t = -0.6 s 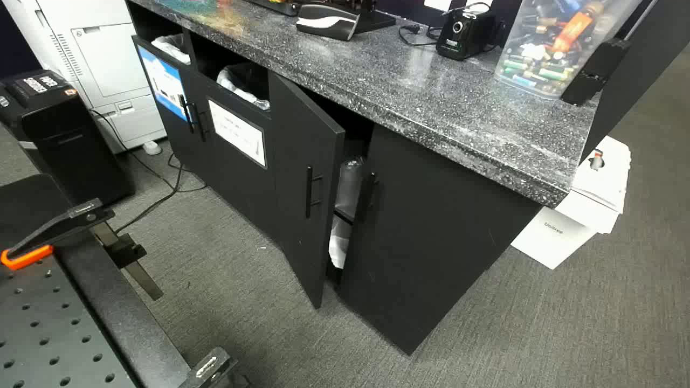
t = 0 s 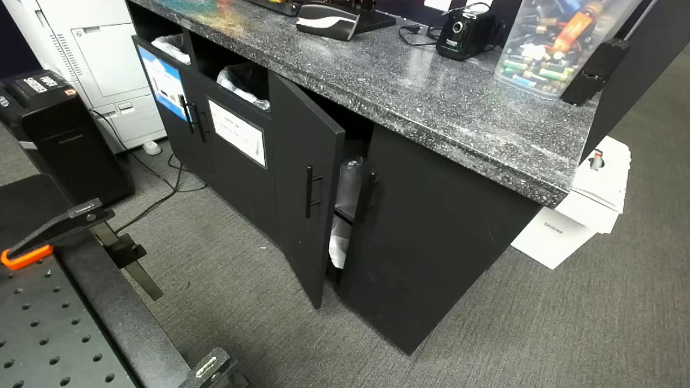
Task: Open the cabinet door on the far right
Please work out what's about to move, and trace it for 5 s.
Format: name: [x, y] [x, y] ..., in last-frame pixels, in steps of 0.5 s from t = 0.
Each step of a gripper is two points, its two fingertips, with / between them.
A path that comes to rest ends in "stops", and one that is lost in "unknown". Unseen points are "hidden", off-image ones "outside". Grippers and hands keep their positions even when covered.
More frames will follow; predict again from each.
black cabinet door with bar handle: [423, 235] [423, 235] [423, 235] [423, 235] [423, 235] [423, 235] [423, 235] [423, 235] [423, 235] [421, 237] [413, 249]
robot gripper: outside outside outside [327, 158]/[373, 171] [342, 201]/[385, 217] [352, 209]/[391, 228] [353, 200]/[389, 219] [353, 195]/[386, 212] [359, 193]/[376, 202] [359, 200]/[367, 204] [345, 231]/[353, 235]

